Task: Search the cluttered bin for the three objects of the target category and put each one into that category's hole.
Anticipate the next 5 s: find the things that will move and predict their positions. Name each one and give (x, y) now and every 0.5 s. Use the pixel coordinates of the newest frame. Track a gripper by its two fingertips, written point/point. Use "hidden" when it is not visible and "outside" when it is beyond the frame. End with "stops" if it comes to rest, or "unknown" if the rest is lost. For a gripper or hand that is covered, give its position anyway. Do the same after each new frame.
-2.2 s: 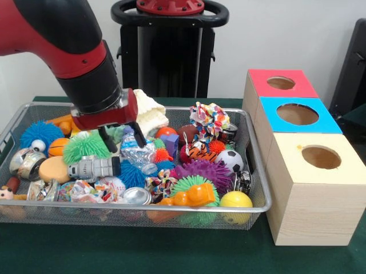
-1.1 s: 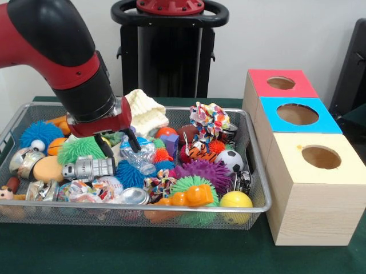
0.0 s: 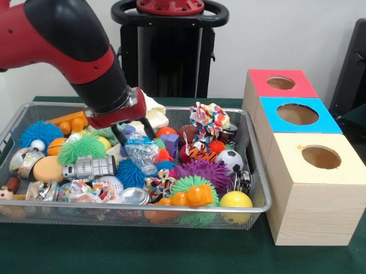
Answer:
crushed clear plastic bottle: (142, 153) (145, 153) (146, 154) (152, 156) (160, 158) (168, 160) stops
gripper: (147, 141)/(127, 146) (160, 137)/(141, 143) (165, 144)/(146, 151) (164, 154)/(144, 160) (160, 153)/(138, 159) (142, 160)/(142, 160) (149, 161)/(144, 162) (168, 155)/(147, 160) (155, 154)/(133, 157) (143, 150)/(123, 152) (155, 142)/(136, 144)

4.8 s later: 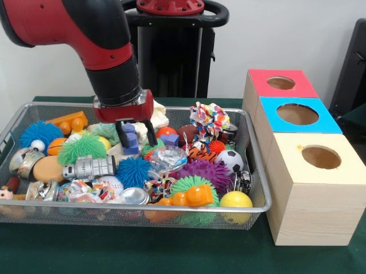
crushed clear plastic bottle: (168, 160) (168, 160) (167, 164) (168, 173) (170, 171) (167, 171) stops
gripper: (150, 145)/(130, 147) (164, 142)/(145, 144) (173, 151)/(154, 153) (178, 162)/(159, 163) (172, 157)/(152, 158) (170, 158)/(151, 158) (184, 160)/(164, 160) (185, 161)/(166, 161) (180, 158)/(161, 156) (183, 151)/(164, 149) (173, 152)/(152, 149)

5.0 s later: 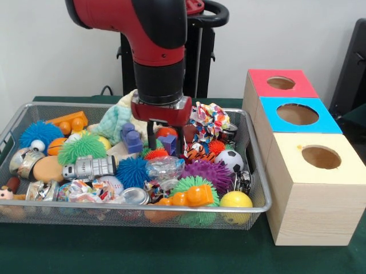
gripper: (175, 152)/(155, 149) (161, 157)/(140, 153) (153, 176)/(132, 171) (147, 181)/(127, 176) (149, 178)/(129, 173) (149, 177)/(129, 172) (151, 176)/(131, 171) (163, 177)/(142, 173) (170, 180)/(149, 176) (170, 180)/(149, 176) (169, 175)/(148, 171)

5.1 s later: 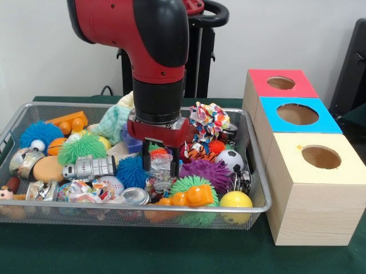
crushed clear plastic bottle: (162, 171) (163, 172) (167, 173) (170, 173) (172, 173) (172, 173) (169, 175) (167, 176) stops
gripper: (168, 174)/(147, 170) (168, 177)/(148, 173) (173, 179)/(153, 174) (177, 181)/(156, 177) (179, 182)/(158, 178) (179, 182)/(158, 178) (178, 187)/(157, 182) (173, 190)/(153, 186) (167, 190)/(159, 188) (163, 189)/(163, 189) (167, 184)/(167, 184)

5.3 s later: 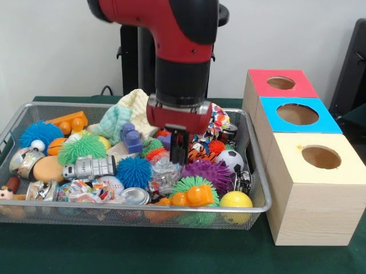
gripper: (176, 160)/(176, 160) (174, 145)/(174, 145) (161, 144)/(161, 144) (163, 139)/(142, 135) (165, 139)/(144, 134) (179, 146)/(158, 142) (184, 154)/(164, 150) (184, 159)/(164, 155) (182, 162)/(163, 159) (183, 165)/(163, 162) (187, 171)/(167, 167)

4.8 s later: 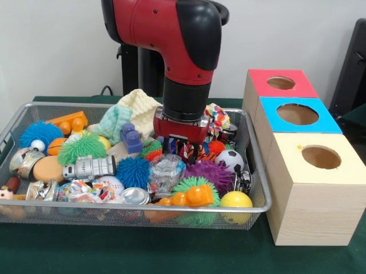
crushed clear plastic bottle: (166, 174) (164, 179) (162, 179) (156, 179) (144, 180) (136, 183) (134, 184) (137, 184) (142, 183) (137, 185) (137, 185)
blue spiky ball: (134, 172) (133, 172) (133, 172) (133, 172) (132, 172) (134, 172) (134, 170) (133, 167) (138, 165) (138, 171) (138, 171)
purple spiky ball: (208, 176) (208, 178) (207, 178) (200, 174) (196, 172) (197, 172) (197, 172) (197, 172) (200, 172) stops
crumpled multicolored paper: (162, 188) (161, 189) (161, 189) (163, 188) (164, 186) (165, 184) (165, 184) (166, 184) (170, 182) (170, 176) (170, 175)
gripper: (185, 168)/(165, 164) (187, 172)/(166, 168) (186, 172)/(166, 168) (173, 172)/(152, 167) (154, 173)/(133, 166) (142, 175)/(120, 167) (137, 179)/(115, 171) (139, 180)/(120, 174) (158, 176)/(138, 172) (190, 158)/(169, 155) (210, 144)/(188, 142)

